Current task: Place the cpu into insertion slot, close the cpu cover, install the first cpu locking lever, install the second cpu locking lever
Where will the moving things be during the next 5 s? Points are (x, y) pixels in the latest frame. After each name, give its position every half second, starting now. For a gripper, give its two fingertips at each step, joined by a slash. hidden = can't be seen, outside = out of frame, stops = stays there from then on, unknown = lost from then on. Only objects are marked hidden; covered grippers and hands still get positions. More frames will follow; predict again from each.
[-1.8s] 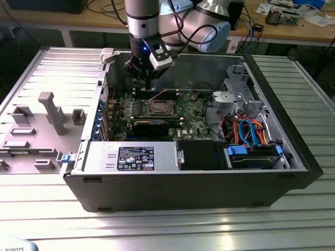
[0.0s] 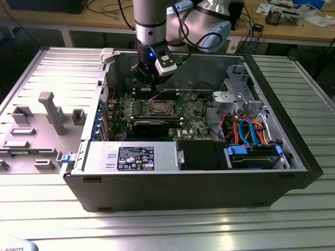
gripper: (154, 92)/(153, 92) (155, 93)/(155, 93) (156, 93)/(156, 93) (158, 94)/(158, 94) (160, 94)/(160, 94) (162, 94)/(162, 94) (163, 95)/(163, 95) (165, 97)/(165, 97) stops

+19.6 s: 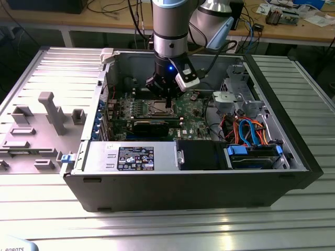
metal cpu locking lever: (171, 109) (171, 109) (170, 109) (170, 109) (169, 110) (168, 110) (167, 110) (165, 111) (164, 111) stops
gripper: (169, 105)/(168, 105) (169, 106)/(169, 106) (169, 106)/(169, 106) (167, 106)/(166, 106) (166, 109)/(166, 109) (166, 109)/(166, 109) (166, 109)/(166, 109) (162, 109)/(161, 109) (159, 110)/(158, 110) (157, 112)/(157, 112) (156, 112)/(156, 112)

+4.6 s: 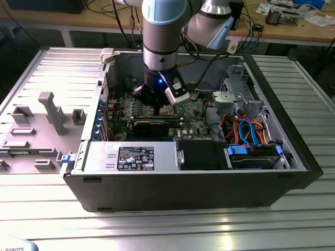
gripper: (157, 112)/(157, 112) (155, 112)/(155, 112) (153, 113)/(153, 113) (151, 114)/(151, 114) (150, 115)/(150, 115) stops

